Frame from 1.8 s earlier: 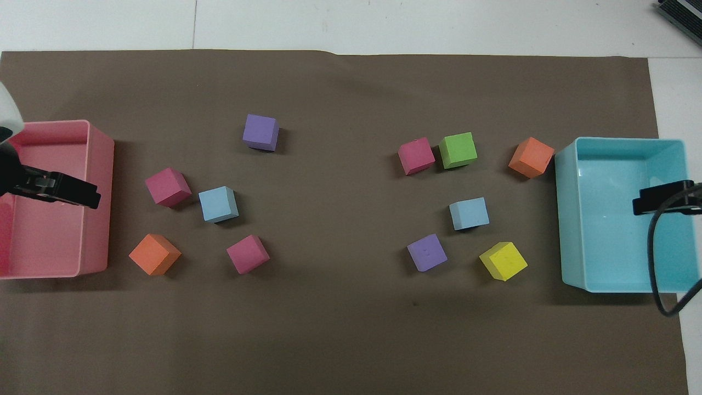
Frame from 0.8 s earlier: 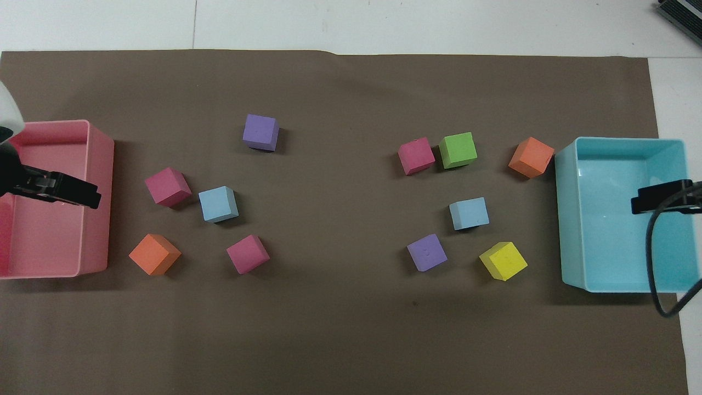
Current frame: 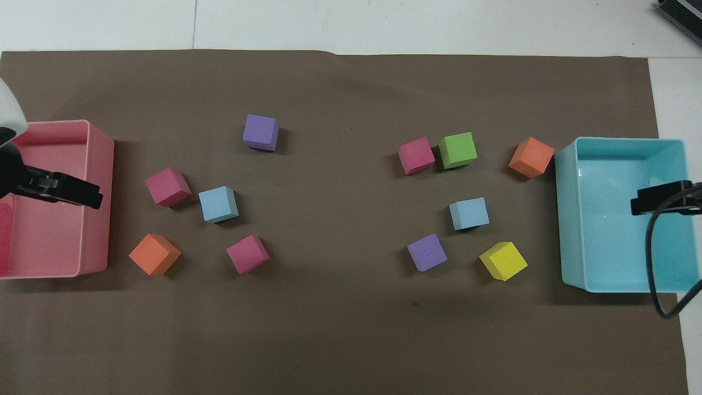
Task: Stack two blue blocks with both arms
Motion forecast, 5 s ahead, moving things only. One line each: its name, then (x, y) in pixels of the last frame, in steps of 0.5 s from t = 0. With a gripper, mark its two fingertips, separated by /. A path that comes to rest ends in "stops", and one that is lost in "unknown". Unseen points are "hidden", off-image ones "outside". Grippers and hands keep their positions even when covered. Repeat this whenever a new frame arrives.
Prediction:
light blue block: (469, 214) (469, 214) (469, 214) (469, 214) (469, 214) (469, 214) (469, 214) (467, 211) (470, 200) (468, 187) (413, 190)
robot's right gripper: outside/(638, 206) (682, 202)/(618, 202) (616, 190)/(561, 194) (544, 187)/(497, 194) (507, 199)/(467, 205) (494, 208)/(457, 215) (491, 216)/(455, 224) (481, 220)/(458, 225) (481, 207)/(458, 212) (489, 198)/(464, 201) (420, 204)/(394, 205)

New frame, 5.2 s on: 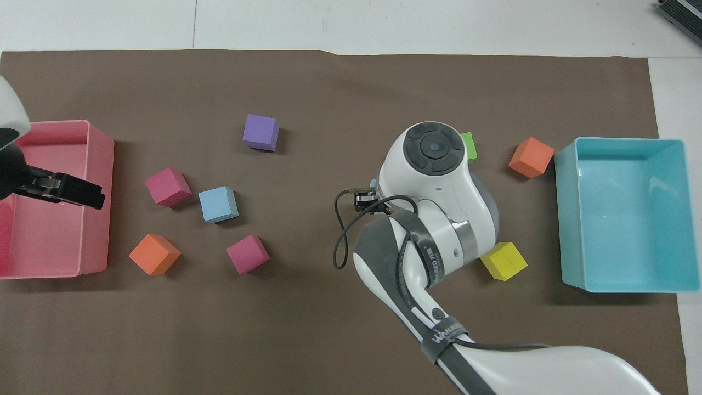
light blue block: (389, 192) hidden hidden hidden hidden hidden (344, 212) stops
robot's left gripper: (95, 200)/(34, 189) (96, 200)/(34, 189) (96, 200)/(35, 190) (97, 200)/(35, 190) (97, 200)/(36, 190) (98, 200)/(37, 190) (101, 196)/(39, 185) (106, 185)/(46, 176) (153, 168)/(100, 167) (202, 158)/(156, 164) (223, 166)/(183, 173)
robot's right gripper: (399, 209)/(374, 209) (361, 212)/(338, 211) (356, 214)/(333, 215) (354, 218)/(331, 219) (355, 221)/(333, 222) (365, 212)/(326, 213) (392, 189)/(349, 188) (401, 188)/(364, 189) (390, 197)/(372, 199) (376, 203)/(376, 203) (374, 208)/(373, 208)

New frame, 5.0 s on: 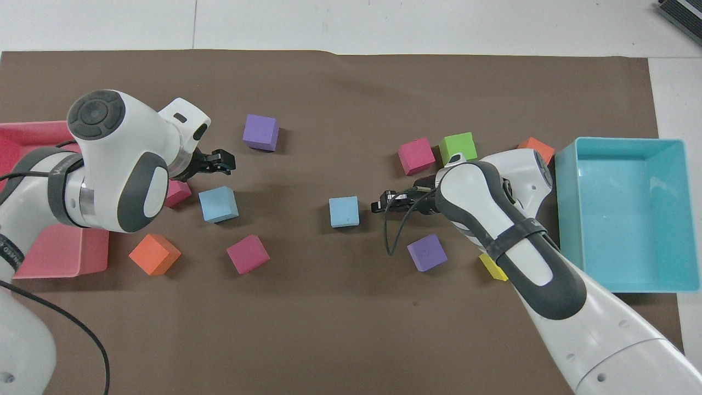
light blue block: (218, 204) (218, 204) (218, 204) (221, 203) (245, 186) (295, 204) (330, 200) (346, 202) (347, 206) stops
robot's left gripper: (224, 167)/(184, 174) (232, 187)/(193, 193) (230, 194)/(192, 200) (226, 194)/(205, 198) (249, 178)/(226, 178) (304, 198)/(281, 198) (338, 192)/(315, 194) (353, 195)/(331, 197) (354, 200)/(331, 202) stops

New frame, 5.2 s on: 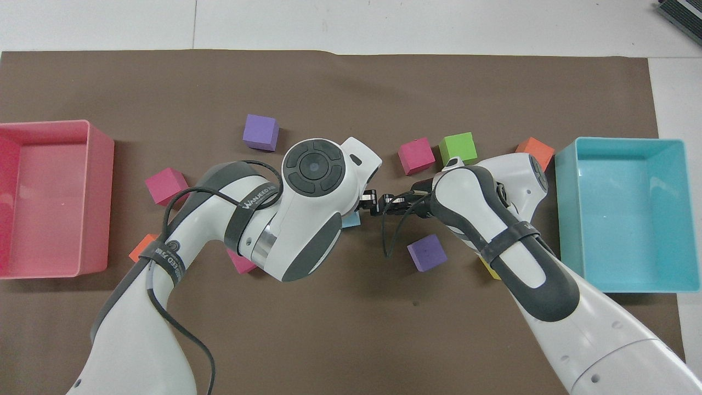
robot's left gripper: (351, 204)/(329, 206) (351, 203)/(329, 205) (351, 203)/(329, 206) (353, 203)/(327, 206) (355, 201)/(325, 204) (357, 201)/(323, 204) (356, 208)/(311, 212) (304, 226)/(254, 229) (216, 210)/(162, 210) (115, 192)/(52, 190) (104, 191)/(39, 189)
robot's right gripper: (372, 211)/(372, 211) (372, 211)/(372, 211) (372, 211)/(372, 211) (372, 211)/(372, 211) (370, 211)/(370, 211) (370, 211)/(370, 211) (371, 207)/(371, 207) (394, 195)/(394, 195) (463, 176)/(442, 182) (543, 164)/(499, 174) (615, 161)/(565, 168)

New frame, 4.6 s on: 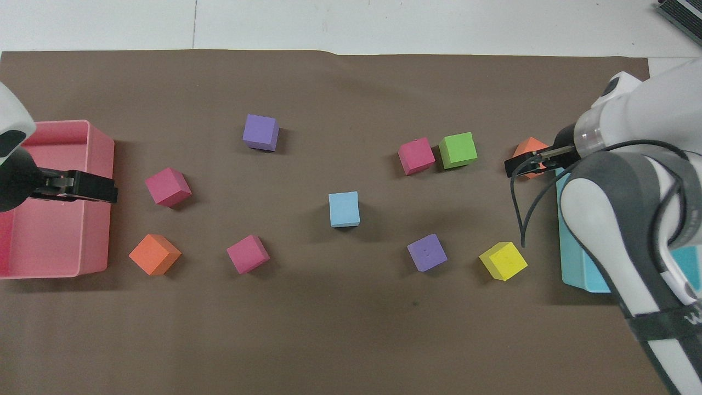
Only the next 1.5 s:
robot's right gripper: (560, 160)/(514, 169) (623, 163)/(572, 170) (679, 188)/(618, 191) (696, 208)/(631, 205)

